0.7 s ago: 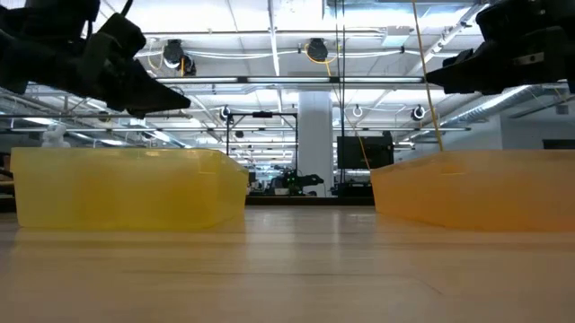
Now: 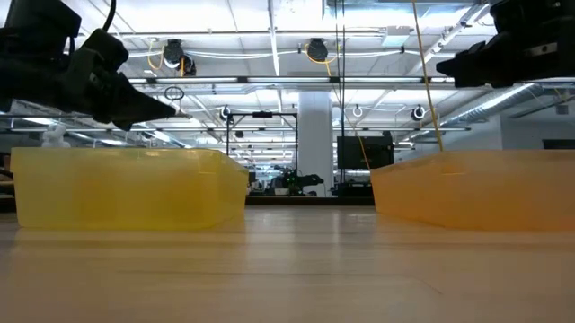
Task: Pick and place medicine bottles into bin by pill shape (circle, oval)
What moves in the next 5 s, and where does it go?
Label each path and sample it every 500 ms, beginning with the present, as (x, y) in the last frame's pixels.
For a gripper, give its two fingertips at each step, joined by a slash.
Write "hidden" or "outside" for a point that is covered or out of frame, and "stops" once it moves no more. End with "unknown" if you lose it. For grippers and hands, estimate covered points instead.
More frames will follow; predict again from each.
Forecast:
robot's left gripper: (175, 111)/(175, 111) (174, 112)/(174, 112) (174, 112)/(174, 112) (174, 112)/(174, 112) (174, 111)/(174, 111) (174, 109)/(173, 109) (163, 94)/(163, 94) (143, 101)/(143, 100) (132, 86)/(132, 86) (125, 64)/(125, 64) (117, 60)/(117, 60)
robot's right gripper: (438, 66)/(438, 66) (440, 80)/(440, 80) (450, 78)/(450, 78) (450, 77)/(450, 77) (454, 78)/(454, 78) (461, 79)/(461, 79) (460, 73)/(460, 73) stops

